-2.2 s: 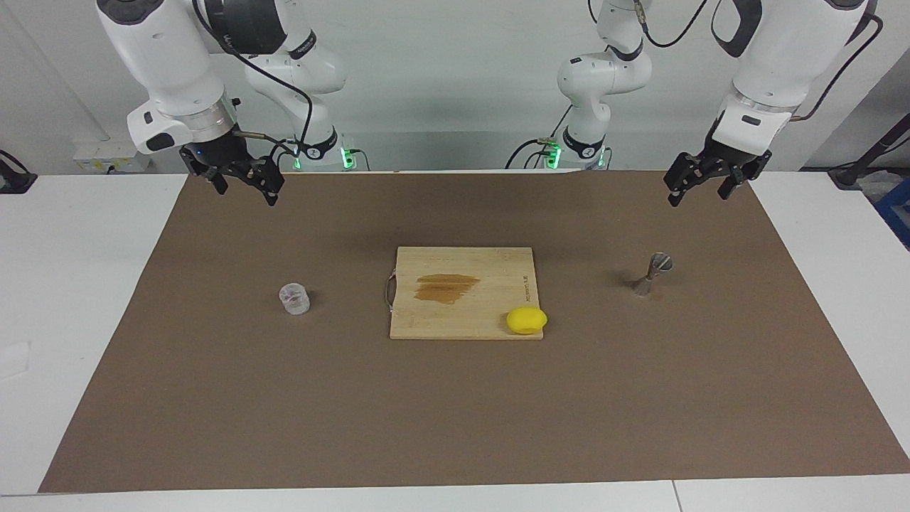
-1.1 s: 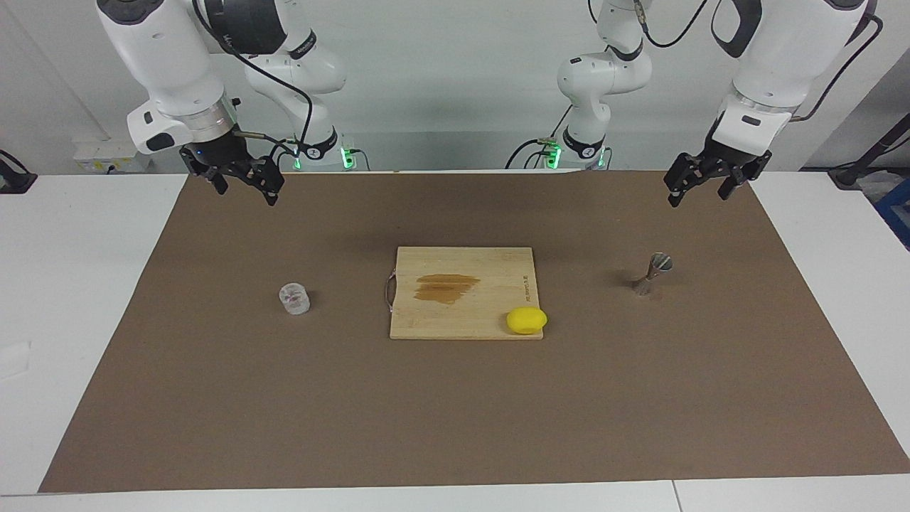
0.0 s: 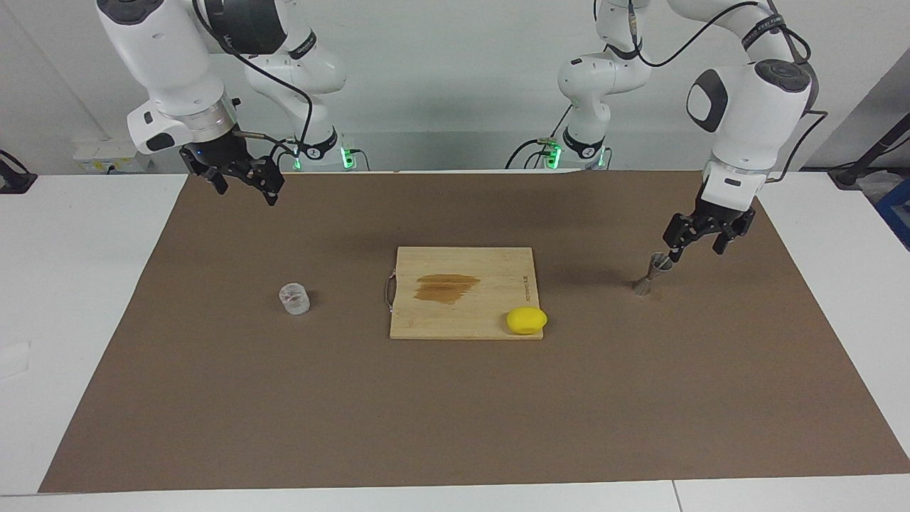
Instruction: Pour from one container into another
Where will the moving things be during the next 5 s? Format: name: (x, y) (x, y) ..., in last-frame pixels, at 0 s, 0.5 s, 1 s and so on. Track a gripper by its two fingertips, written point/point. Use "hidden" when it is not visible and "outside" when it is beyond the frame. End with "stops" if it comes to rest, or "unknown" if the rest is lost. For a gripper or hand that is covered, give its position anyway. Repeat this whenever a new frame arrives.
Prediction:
robot's left gripper: (676, 259)/(716, 251) (678, 270)/(716, 261) (656, 258)/(695, 251) (649, 259)/(686, 257) (672, 266)/(710, 277) (678, 269)/(711, 300) (701, 267)/(727, 303) (696, 257)/(714, 296) (672, 251)/(681, 290) (662, 254)/(668, 292) (661, 245)/(666, 284)

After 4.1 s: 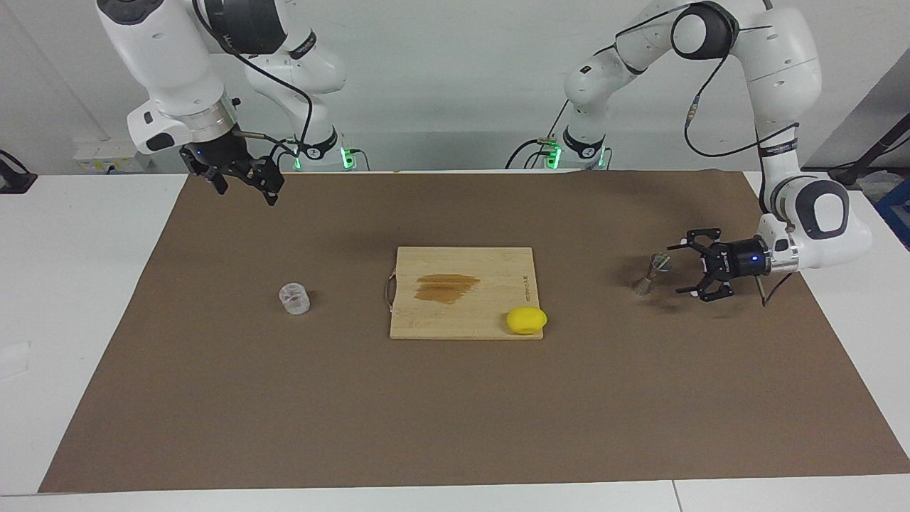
metal jigger: (653, 274) (653, 274) (653, 274) (653, 274) (653, 274) (653, 274) (653, 274) (653, 274) (651, 274) (632, 275) (609, 275)
robot's left gripper: (669, 251)/(677, 290) (663, 254)/(669, 293) (660, 244)/(664, 283) (652, 245)/(658, 283) (654, 244)/(662, 281) (656, 244)/(665, 280) (655, 246)/(664, 279) (653, 250)/(660, 277) (653, 254)/(658, 273) (646, 255)/(651, 275) (613, 253)/(616, 274)

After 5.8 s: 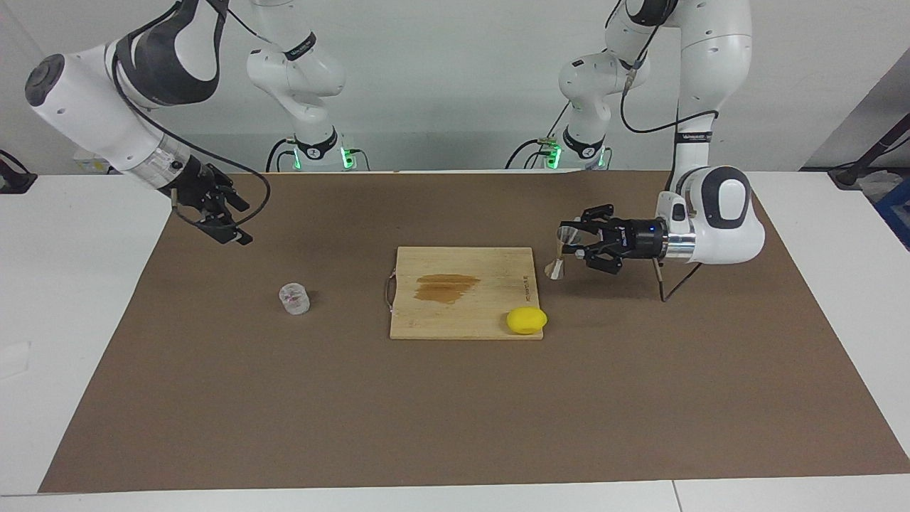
metal jigger: (560, 253) (502, 249) (458, 248) (445, 250) (450, 260) (453, 264) stops
small clear glass: (294, 299) (294, 299) (294, 299) (294, 299) (294, 299) (294, 299) (320, 289) (348, 279) (374, 268) (392, 261) (406, 257)
robot's left gripper: (563, 228)/(565, 248) (497, 223)/(499, 244) (447, 226)/(451, 246) (436, 229)/(441, 248) (439, 240)/(444, 257) (442, 245)/(448, 262) (442, 246)/(448, 264) (441, 248)/(448, 266) (438, 248)/(445, 266) (440, 247)/(446, 266) (455, 256)/(469, 288)
robot's right gripper: (245, 209)/(248, 240) (252, 242)/(247, 275) (267, 269)/(255, 302) (279, 277)/(268, 308) (295, 287)/(285, 318) (299, 291)/(292, 317) (306, 292)/(302, 310) (346, 277)/(346, 295) (374, 262)/(379, 279) (392, 253)/(399, 270) (403, 252)/(410, 269)

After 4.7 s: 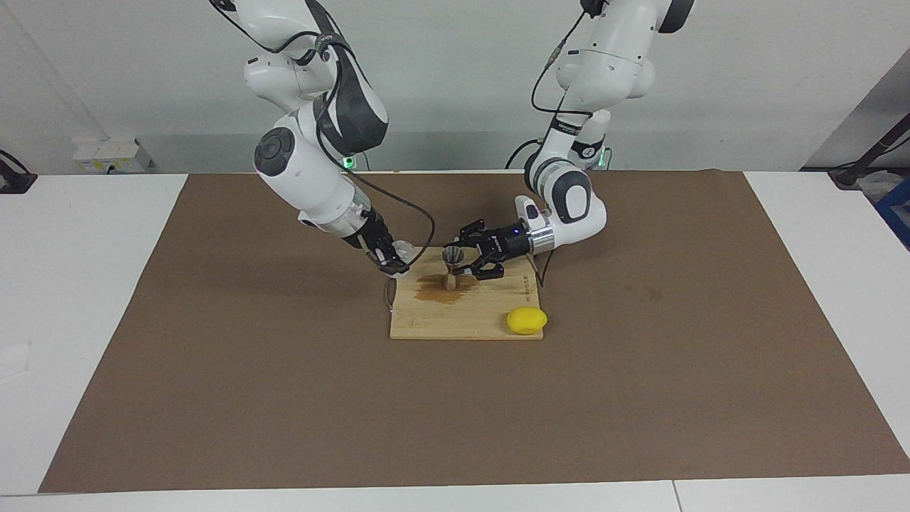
small clear glass: (401, 259) (410, 256) (418, 256) (422, 257) (422, 257) (426, 255) (429, 252) (432, 250) (431, 252) (415, 260) (382, 273)
robot's left gripper: (445, 252)/(453, 273) (460, 258)/(474, 291) (488, 261)/(503, 292) (533, 257)/(548, 287) (598, 233)/(610, 263) (647, 224)/(654, 254) (672, 208)/(687, 241) (666, 189)/(695, 223) (636, 184)/(674, 211) (630, 180)/(674, 198) (638, 181)/(683, 197)
robot's right gripper: (397, 253)/(404, 270) (410, 249)/(418, 266) (419, 247)/(429, 263) (422, 249)/(434, 265) (419, 251)/(433, 266) (423, 250)/(438, 263) (424, 249)/(439, 263) (426, 248)/(441, 261) (432, 244)/(445, 259) (423, 250)/(432, 267) (380, 269)/(384, 288)

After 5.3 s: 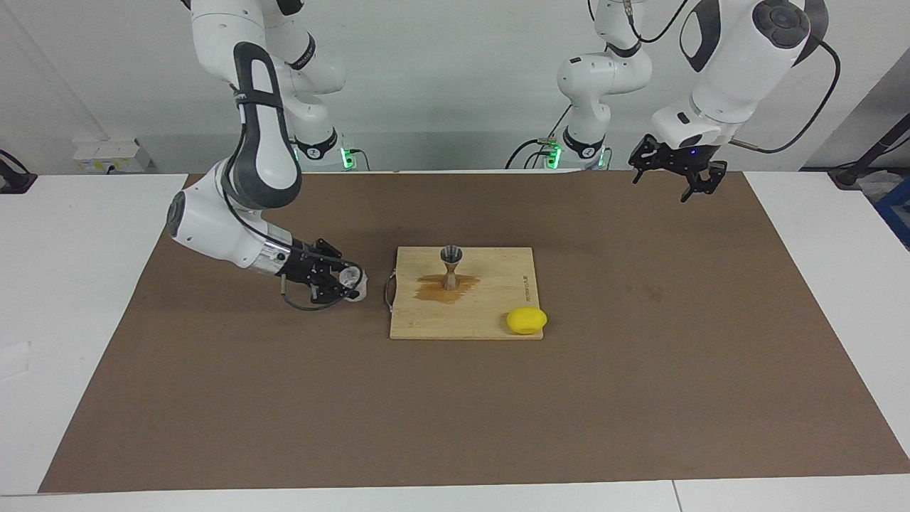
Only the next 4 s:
small clear glass: (353, 283) (315, 288) (294, 293) (287, 296) stops
robot's left gripper: (638, 181)/(683, 197) (639, 182)/(684, 197) (657, 192)/(704, 200) (662, 203)/(709, 211) (663, 208)/(710, 216) (666, 209)/(713, 216) stops
robot's right gripper: (354, 276)/(355, 295) (311, 281)/(311, 298) (299, 286)/(298, 303) (285, 281)/(281, 310) (285, 263)/(300, 288) (274, 268)/(309, 281) (223, 232)/(266, 239) (185, 193)/(236, 199) (203, 191)/(254, 196)

